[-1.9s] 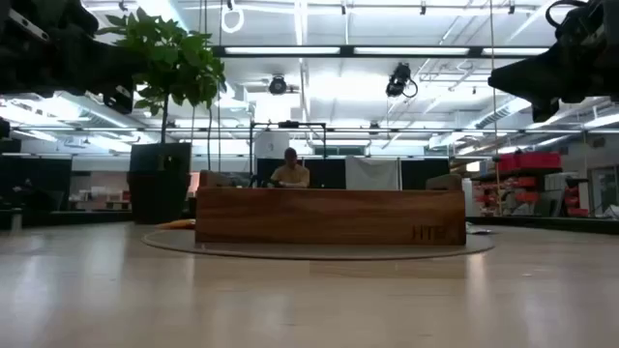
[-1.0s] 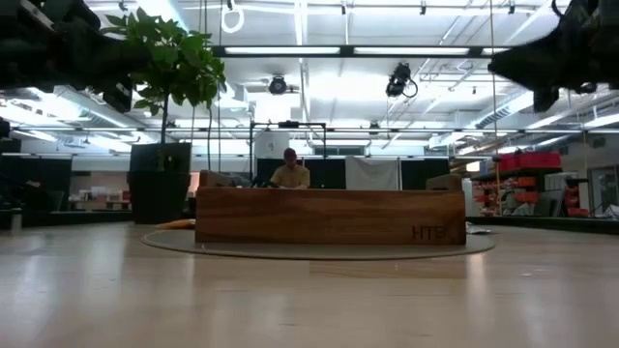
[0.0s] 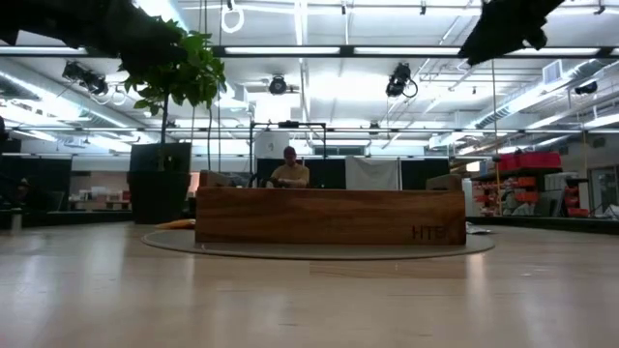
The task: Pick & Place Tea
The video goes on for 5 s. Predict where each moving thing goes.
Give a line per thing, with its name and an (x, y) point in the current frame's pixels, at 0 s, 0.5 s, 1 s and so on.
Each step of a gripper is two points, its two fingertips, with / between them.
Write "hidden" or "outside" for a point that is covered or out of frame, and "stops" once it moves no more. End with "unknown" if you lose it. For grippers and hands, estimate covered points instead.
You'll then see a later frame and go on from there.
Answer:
yellow tea packet: hidden hidden hidden hidden hidden hidden hidden hidden hidden (371, 115) (361, 89)
robot's left gripper: (191, 57)/(183, 41) (192, 60)/(183, 42) (191, 59)/(183, 41) (191, 59)/(183, 41) (191, 59)/(183, 41) (191, 59)/(183, 41) (191, 59)/(183, 41) (192, 59)/(183, 41) (194, 28)/(181, 20) (223, 9)/(216, 9) (267, 13)/(263, 25)
robot's right gripper: (456, 61)/(465, 67) (432, 133)/(453, 132) (439, 192)/(459, 187) (439, 211)/(461, 206) (444, 229)/(469, 226) (443, 230)/(458, 229) (446, 229)/(447, 229) (436, 203)/(436, 203) (397, 152)/(397, 152) (377, 117)/(377, 117) (364, 85)/(364, 85)

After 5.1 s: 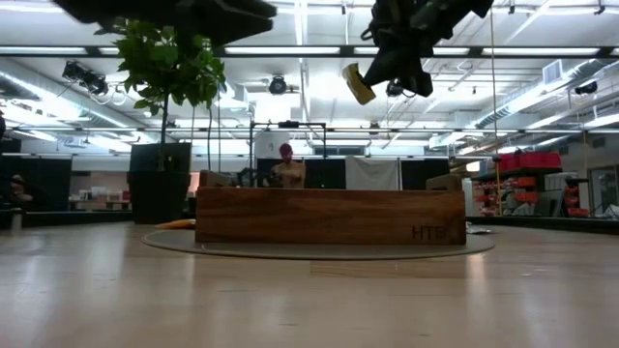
yellow tea packet: (359, 84) (356, 74) (355, 72) (354, 71) (353, 71) (350, 72) (334, 63) (303, 37) (272, 11) (266, 19) (262, 13)
robot's left gripper: (279, 10)/(274, 23) (327, 20)/(319, 44) (352, 24)/(342, 50) (351, 35)/(341, 59) (358, 48)/(350, 68) (356, 53)/(355, 56) (349, 56)/(349, 56) (316, 62)/(316, 62) outside outside outside
robot's right gripper: (364, 83)/(364, 83) (363, 72)/(363, 72) (362, 69)/(362, 69) (361, 68)/(361, 68) (360, 67)/(360, 67) (360, 68)/(360, 68) (365, 58)/(365, 65) (381, 25)/(375, 50) outside/(364, 21) outside outside

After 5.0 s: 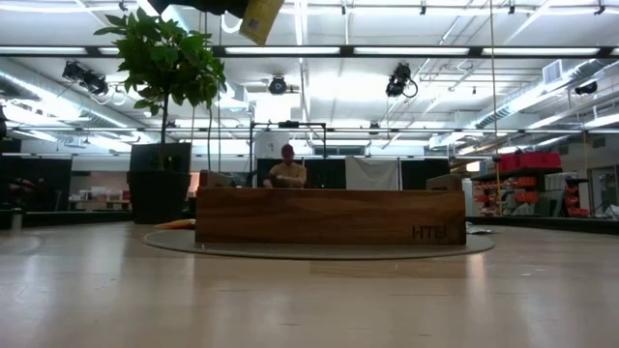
yellow tea packet: (262, 13) (273, 43) (282, 64) (272, 85) (265, 100) (269, 112) (270, 118) (268, 126) (264, 154) (270, 164) (255, 182)
robot's left gripper: outside (278, 23)/(278, 23) (291, 55)/(291, 55) (263, 58)/(263, 58) (268, 87)/(268, 87) (264, 93)/(264, 93) (264, 93)/(264, 93) (261, 101)/(262, 101) (260, 130)/(260, 130) (266, 141)/(267, 141) (266, 141)/(268, 139)
robot's right gripper: outside outside (352, 15)/(349, 19) (358, 40)/(358, 46) (341, 43)/(342, 53) (323, 76)/(325, 90) (316, 73)/(318, 89) (313, 70)/(315, 85) stops

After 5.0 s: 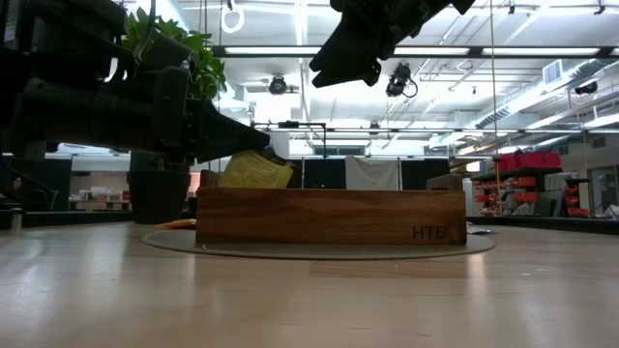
robot's left gripper: (266, 141)/(268, 139) (261, 144)/(265, 142) (261, 144)/(266, 143) (254, 85)/(265, 81) (243, 53)/(255, 47) (242, 53)/(253, 47) (240, 47)/(250, 40) (239, 46)/(249, 39) (237, 66)/(246, 59) (239, 67)/(250, 60) (240, 65)/(251, 57)
robot's right gripper: (312, 68)/(314, 84) (313, 69)/(315, 85) (315, 69)/(316, 86) (320, 84)/(323, 97) (337, 130)/(347, 138) (319, 177)/(332, 182) (325, 199)/(341, 204) (339, 191)/(351, 197) (400, 159)/(402, 159) (444, 174)/(445, 173) (446, 208)/(431, 201)

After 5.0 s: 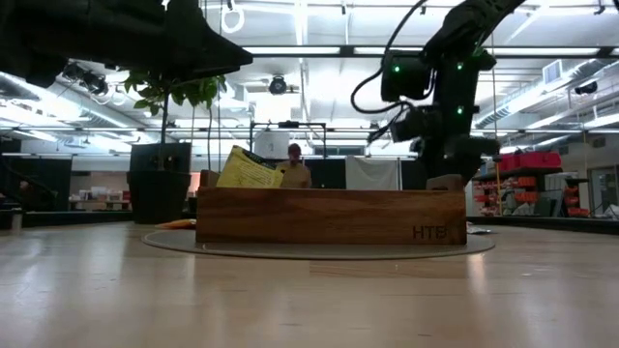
black and silver tea packet: (470, 229) (473, 229) (476, 229) (474, 229) (474, 229) (474, 229) (475, 229) (486, 229) (488, 229) (502, 230) (515, 231)
robot's right gripper: (446, 208)/(431, 201) (442, 219)/(422, 204) (454, 230)/(432, 213) (441, 219)/(422, 203) (432, 223)/(418, 212) (433, 225)/(420, 217) (433, 226)/(422, 220) (452, 212)/(441, 208) (468, 234)/(455, 230) (465, 242)/(462, 241) (454, 197)/(454, 197)

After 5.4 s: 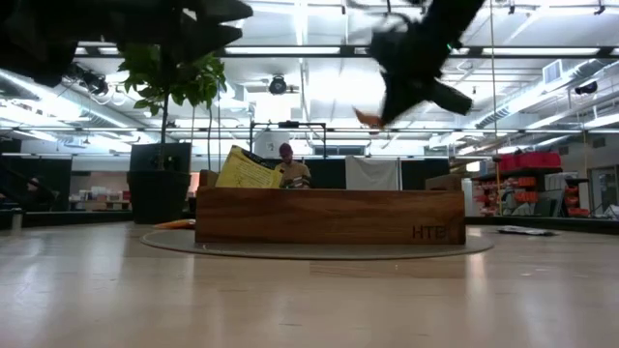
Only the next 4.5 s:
orange and white tea packet: (370, 120) (350, 87) (334, 60) (330, 52) (325, 45) (324, 46) (324, 46) (325, 48) (324, 55) (317, 55)
robot's left gripper: (243, 32)/(252, 11) (285, 45)/(296, 26) (308, 55)/(320, 30) (312, 61)/(322, 32) (315, 53)/(323, 22) (317, 45)/(324, 15) (324, 57)/(331, 36) (329, 42)/(329, 41) (329, 38)/(329, 38) (322, 31)/(322, 31)
robot's right gripper: (379, 123)/(379, 123) (345, 77)/(345, 77) (343, 65)/(343, 65) (338, 58)/(338, 58) (333, 52)/(333, 52) (331, 48)/(331, 48) (331, 49)/(331, 49) (331, 51)/(331, 50) (350, 51)/(343, 32) (360, 19)/(359, 22)

